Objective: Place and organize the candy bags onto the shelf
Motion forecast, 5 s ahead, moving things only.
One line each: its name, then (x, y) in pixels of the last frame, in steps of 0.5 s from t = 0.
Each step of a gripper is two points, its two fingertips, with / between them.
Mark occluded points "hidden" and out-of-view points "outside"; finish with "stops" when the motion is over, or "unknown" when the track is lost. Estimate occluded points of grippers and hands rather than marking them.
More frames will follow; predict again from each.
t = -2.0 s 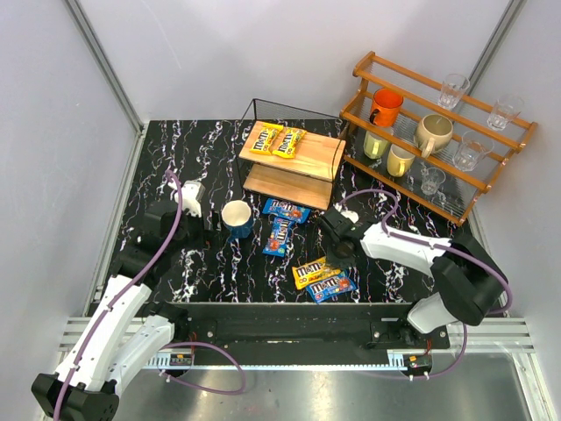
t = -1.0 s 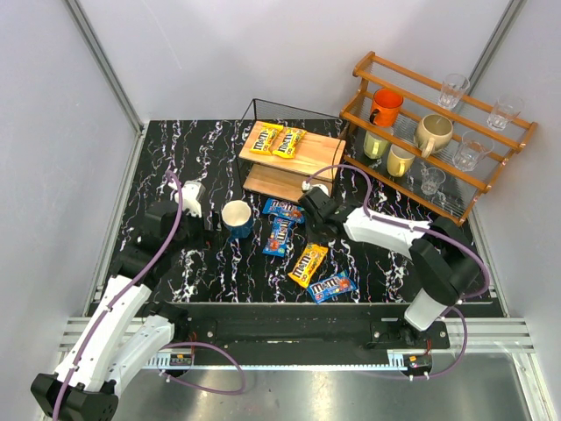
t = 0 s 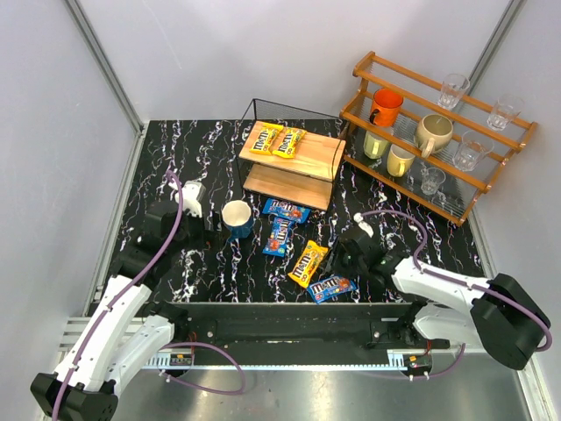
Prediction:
yellow M&M's bag: (308, 264) (308, 264) (308, 264) (308, 264) (306, 263) (313, 262) (310, 233) (304, 166) (312, 141) (307, 146) (307, 147)
right gripper: (326, 268)/(333, 248) (317, 266)/(311, 258) (316, 267)/(309, 258) (316, 267)/(308, 258) (311, 264)/(310, 261) (316, 261)/(315, 257) (313, 233)/(313, 230) (307, 166)/(306, 163) (314, 140)/(314, 137) (311, 144)/(310, 141) (311, 145)/(310, 142)

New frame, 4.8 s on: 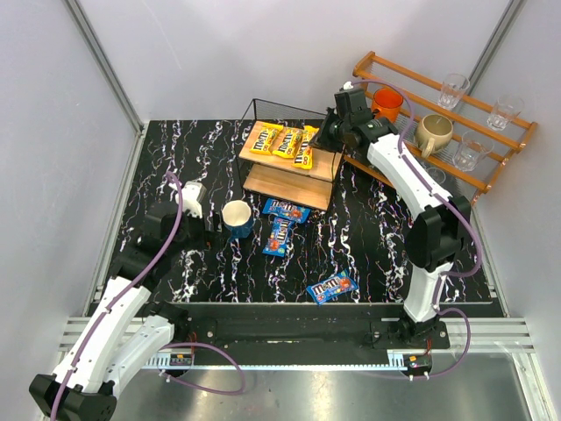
two-tier wood and wire shelf: (291, 155) (291, 155) (291, 155) (291, 155) (291, 155) (291, 155) (291, 155) (291, 155) (291, 155) (288, 154) (277, 152)
yellow M&M's bag: (266, 139) (266, 139) (266, 139) (266, 139) (266, 139) (266, 139) (266, 139) (266, 139) (266, 139) (262, 139) (250, 139)
yellow M&M's bag: (289, 142) (289, 142) (289, 142) (289, 142) (289, 142) (289, 142) (289, 142) (289, 142) (289, 142) (285, 141) (273, 140)
right gripper: (310, 146)/(309, 142) (312, 145)/(311, 141) (318, 142)/(310, 136) (327, 136)/(316, 130) (323, 146)/(309, 136) (323, 229)/(310, 220) (350, 213)/(340, 206) (367, 172)/(362, 168) (355, 157)/(351, 152) (346, 145)/(342, 141) (334, 136)/(331, 132)

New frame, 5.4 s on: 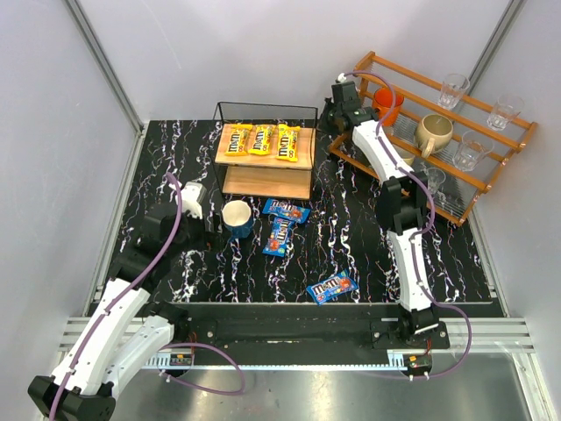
yellow M&M's bag: (288, 142) (286, 142) (286, 142) (288, 141) (291, 139) (299, 135) (308, 131) stops
two-tier wood and wire shelf: (266, 151) (264, 151) (264, 151) (265, 151) (268, 150) (277, 147) (286, 146) stops
yellow M&M's bag: (238, 140) (236, 140) (236, 140) (238, 140) (241, 140) (250, 141) (259, 141) stops
yellow M&M's bag: (262, 139) (259, 139) (259, 139) (261, 139) (265, 138) (273, 137) (283, 135) stops
right gripper: (323, 131)/(320, 127) (331, 125)/(327, 119) (318, 146)/(314, 138) (304, 166)/(300, 157) (310, 165)/(307, 156) (321, 162)/(318, 154) (328, 185)/(324, 175) (304, 245)/(300, 229) (284, 257)/(284, 242) (284, 252)/(283, 244) (290, 243)/(288, 239)

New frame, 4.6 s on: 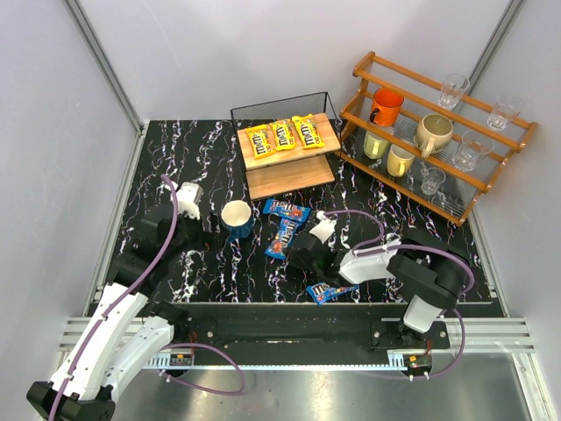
blue M&M's bag: (283, 239) (287, 229) (283, 209) (277, 197) (270, 185) (269, 182) stops
right gripper: (287, 250)/(286, 246) (292, 240)/(289, 236) (287, 218)/(283, 215) (280, 203)/(276, 200) (273, 188)/(269, 185) (272, 185)/(268, 182) (272, 183)/(267, 179) (274, 189)/(269, 176) (284, 204)/(282, 187) (296, 222)/(298, 204) (306, 230)/(308, 215)

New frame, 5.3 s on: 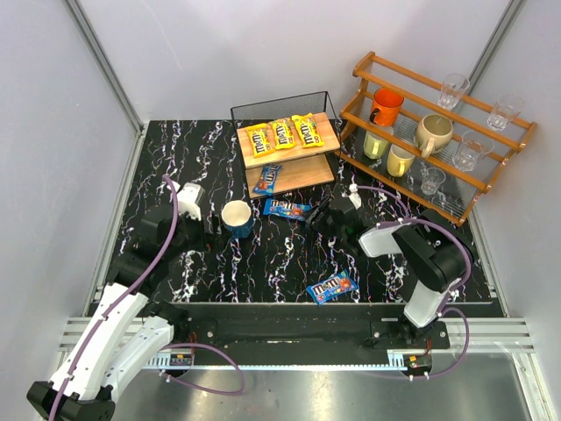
blue M&M's bag: (287, 210) (287, 210) (288, 212) (297, 190) (307, 164) (309, 165) (312, 165) stops
right gripper: (309, 223)/(305, 213) (306, 218)/(300, 208) (304, 218)/(303, 214) (311, 197)/(309, 193) (318, 173)/(316, 168) (316, 173)/(317, 170) (315, 174)/(318, 171) (313, 174)/(317, 171) (312, 174)/(316, 172) (310, 176)/(317, 173) (308, 187)/(326, 179)

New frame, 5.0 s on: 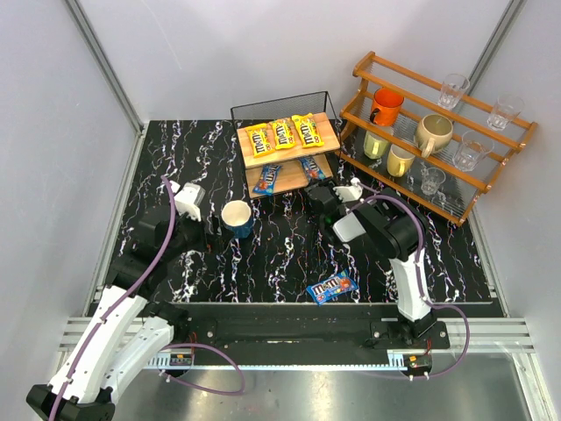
left gripper: (216, 218)/(213, 248) (215, 218)/(212, 248) (215, 218)/(212, 248) (205, 215)/(209, 240) (184, 219)/(207, 232) (160, 220)/(208, 224) (163, 221)/(210, 224) (159, 218)/(204, 217) (153, 212)/(200, 206) stops
right gripper: (308, 185)/(325, 178) (315, 202)/(334, 188) (329, 220)/(351, 199) (343, 261)/(354, 234) (345, 268)/(353, 240) (346, 271)/(352, 243) (346, 270)/(351, 242) (349, 276)/(350, 249) (352, 277)/(348, 257) (348, 278)/(337, 270) (346, 282)/(333, 276)

